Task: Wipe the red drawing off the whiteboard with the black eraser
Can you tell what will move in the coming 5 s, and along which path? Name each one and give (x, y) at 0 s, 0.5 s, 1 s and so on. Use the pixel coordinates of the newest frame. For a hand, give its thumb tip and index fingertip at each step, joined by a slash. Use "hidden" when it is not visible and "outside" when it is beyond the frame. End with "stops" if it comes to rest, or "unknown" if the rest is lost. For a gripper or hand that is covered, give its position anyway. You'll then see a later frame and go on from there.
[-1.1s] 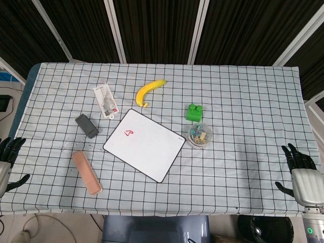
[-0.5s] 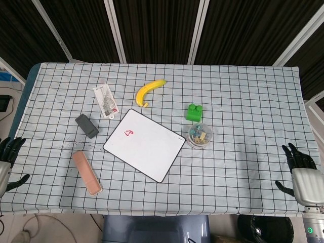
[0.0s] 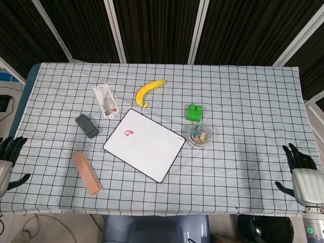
black eraser: (87, 126) (87, 126) (87, 126) (87, 126) (87, 126) (87, 126) (87, 126) (90, 124) (101, 125) (116, 122) (127, 123)
left robot hand: (30, 175)/(27, 138) (43, 164)/(51, 131) (58, 144)/(73, 115) (69, 137)/(85, 110) (79, 135)/(93, 110) (85, 135)/(97, 117) (86, 134)/(96, 120) (89, 132)/(99, 119) (101, 132)/(111, 117) (116, 130)/(128, 114) (127, 131)/(138, 115)
right robot hand: (276, 182)/(283, 146) (275, 183)/(282, 146) (276, 182)/(284, 146) (278, 182)/(287, 146) (280, 181)/(290, 145) (281, 181)/(292, 145) stops

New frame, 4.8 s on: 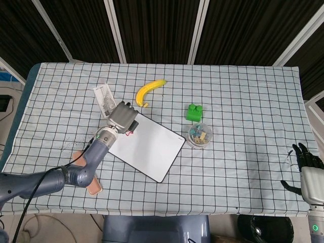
black eraser: (126, 121) (128, 125) (130, 127) (131, 129) (128, 132) (126, 131) (132, 126) (127, 124) (95, 125) (88, 125) (86, 124)
left robot hand: (126, 130)/(138, 113) (128, 133)/(139, 117) (130, 135)/(141, 120) (131, 137)/(142, 122) (127, 140)/(138, 125) (126, 139)/(137, 124) (132, 134)/(144, 119) (127, 132)/(140, 115) (94, 134)/(106, 116) (88, 134)/(99, 117) (87, 134)/(100, 116)

